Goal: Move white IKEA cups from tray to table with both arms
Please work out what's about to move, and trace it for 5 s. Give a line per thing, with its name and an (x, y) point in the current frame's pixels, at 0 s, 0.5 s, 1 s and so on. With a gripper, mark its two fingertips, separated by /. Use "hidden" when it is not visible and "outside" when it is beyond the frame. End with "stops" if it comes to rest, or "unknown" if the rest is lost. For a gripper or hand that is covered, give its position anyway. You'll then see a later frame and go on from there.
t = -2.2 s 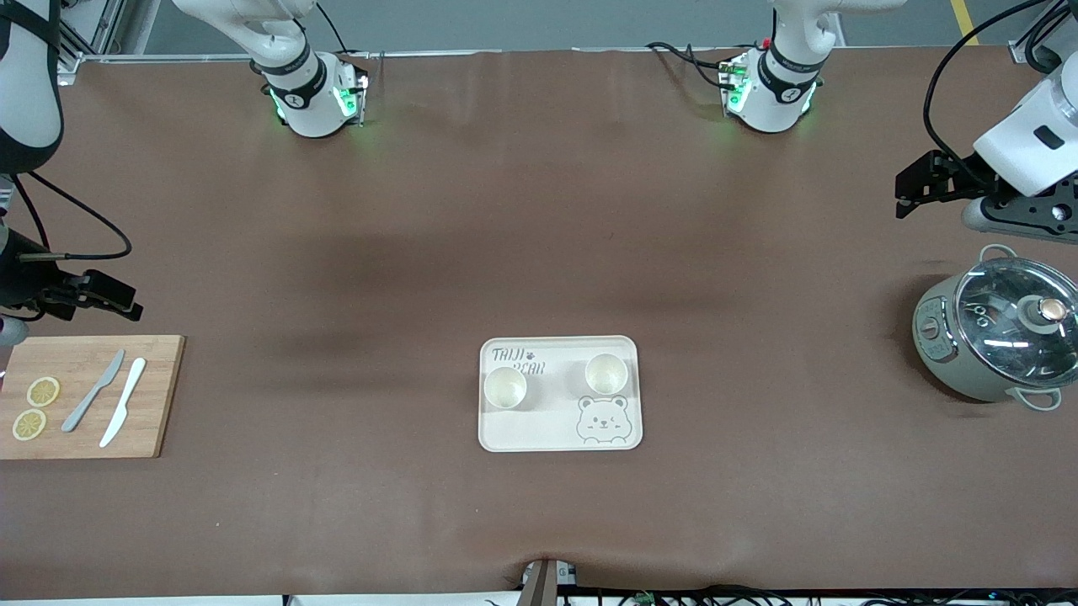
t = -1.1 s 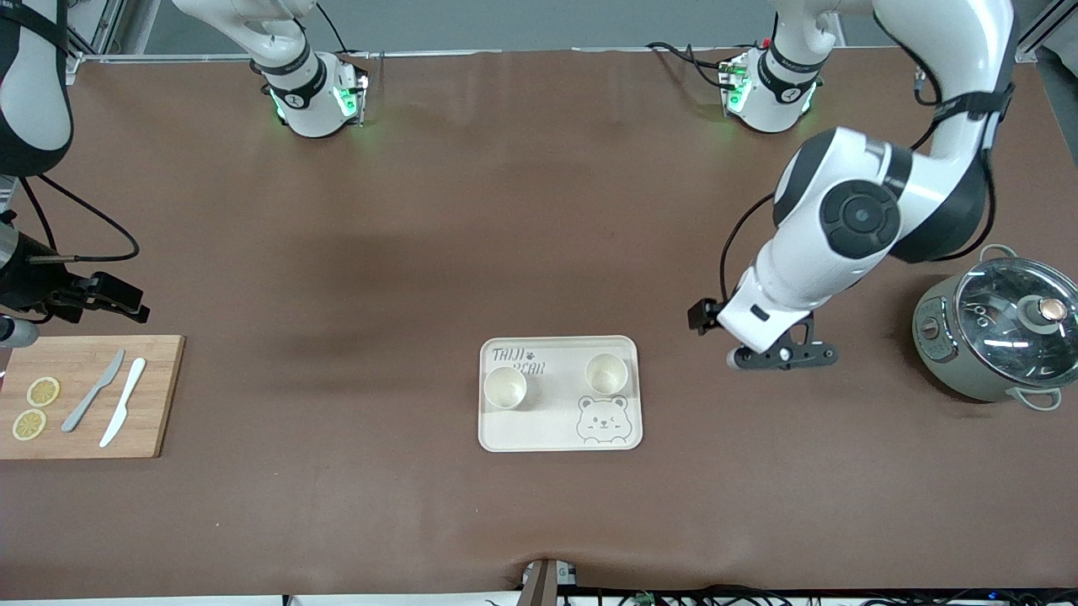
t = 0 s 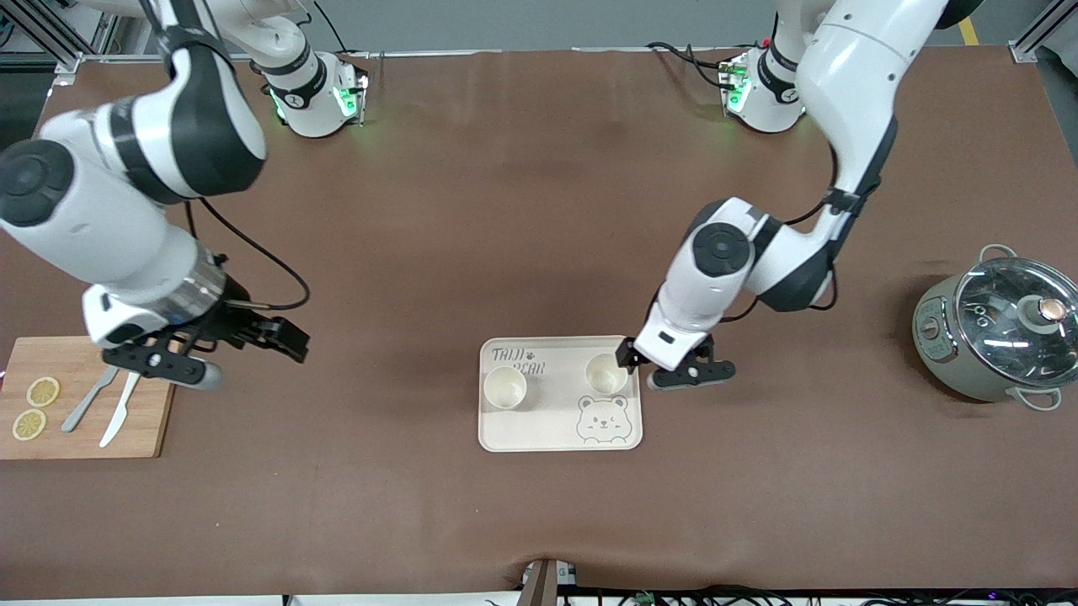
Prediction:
white cup: (606, 374) (606, 374) (606, 374) (606, 374) (607, 372) (622, 366) (662, 349) (721, 313) (758, 304) (774, 303) (769, 310)
robot's left gripper: (630, 369)/(678, 364) (603, 367)/(648, 362) (600, 369)/(646, 364) (601, 370)/(646, 366) (611, 372)/(634, 369) (625, 375)/(626, 375) (678, 348)/(679, 348) (737, 316)/(740, 316) (776, 309)/(778, 310) (793, 307)/(794, 307) (780, 320)/(781, 321)
robot's right gripper: (245, 343)/(301, 356) (335, 374)/(387, 387) (409, 381)/(457, 392) (424, 378)/(471, 387) (446, 379)/(492, 386) (458, 386)/(502, 392) (462, 388)/(506, 393) (466, 387)/(510, 391) (472, 389)/(505, 393) (488, 398)/(496, 399) (492, 400)/(494, 400)

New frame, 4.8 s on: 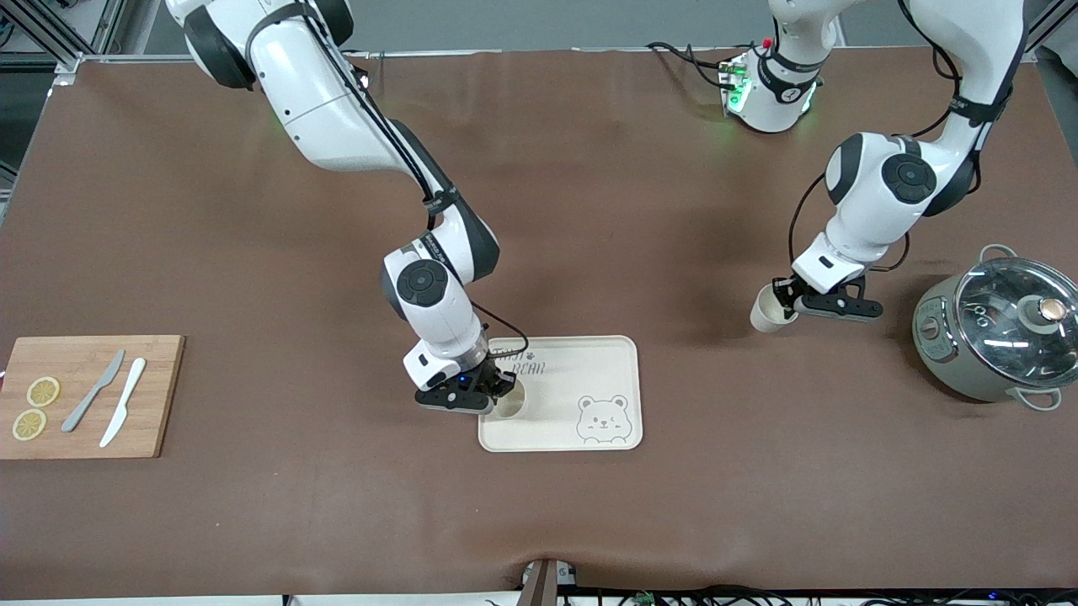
white cup: (504, 397) (502, 399) (460, 396) (355, 392) (276, 391) (224, 391) (227, 389) (244, 389) (259, 391) (272, 393) (279, 397)
white cup: (773, 308) (761, 314) (768, 316) (777, 314) (788, 313) (796, 313) stops
robot's left gripper: (787, 316)/(788, 316) (771, 324)/(773, 324) (781, 325)/(782, 325) (784, 324)/(786, 325) (808, 321)/(810, 322) (806, 320)/(815, 323) (792, 313)/(831, 324) (793, 313)/(835, 325) (818, 307)/(865, 318) (858, 297)/(912, 308) (846, 310)/(904, 317)
robot's right gripper: (492, 400)/(494, 400) (491, 402)/(493, 402) (460, 396)/(462, 396) (325, 391)/(327, 391) (246, 393)/(248, 393) (196, 397)/(197, 396) (209, 397)/(211, 396) (227, 394)/(229, 394) (245, 397)/(246, 396) (256, 400)/(257, 399) (263, 403)/(265, 403)

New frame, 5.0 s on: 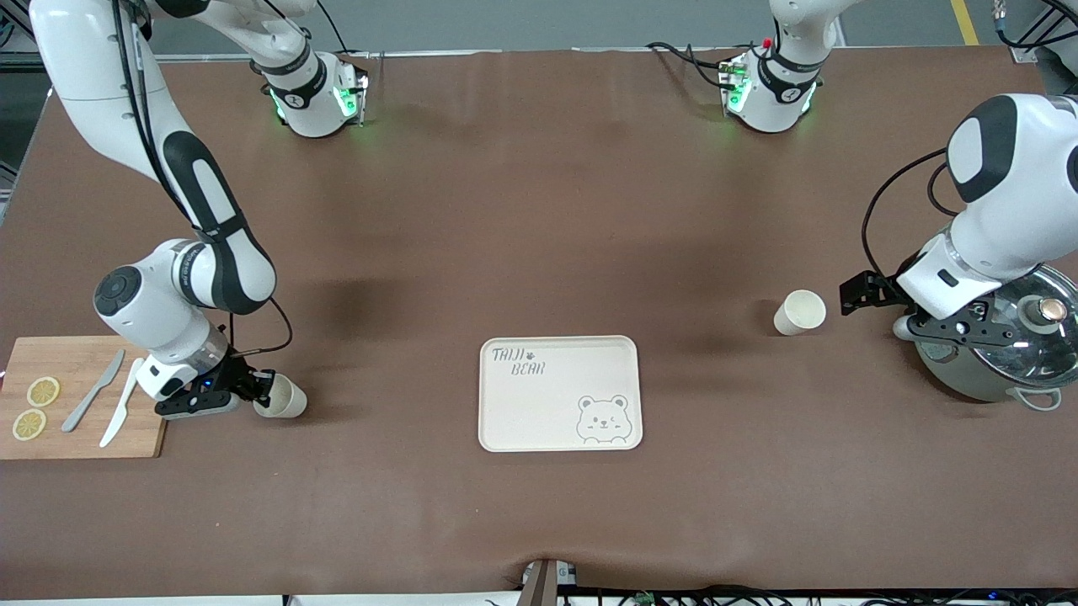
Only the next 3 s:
robot's left gripper: (844, 311)/(903, 318) (826, 308)/(888, 313) (847, 281)/(912, 285) (861, 207)/(931, 216) (875, 189)/(951, 201) (873, 200)/(950, 212) (875, 203)/(951, 215)
robot's right gripper: (264, 403)/(265, 403) (252, 411)/(270, 408) (182, 402)/(229, 392) (82, 348)/(142, 339) (15, 226)/(86, 226) (45, 208)/(111, 209) (54, 210)/(121, 211)

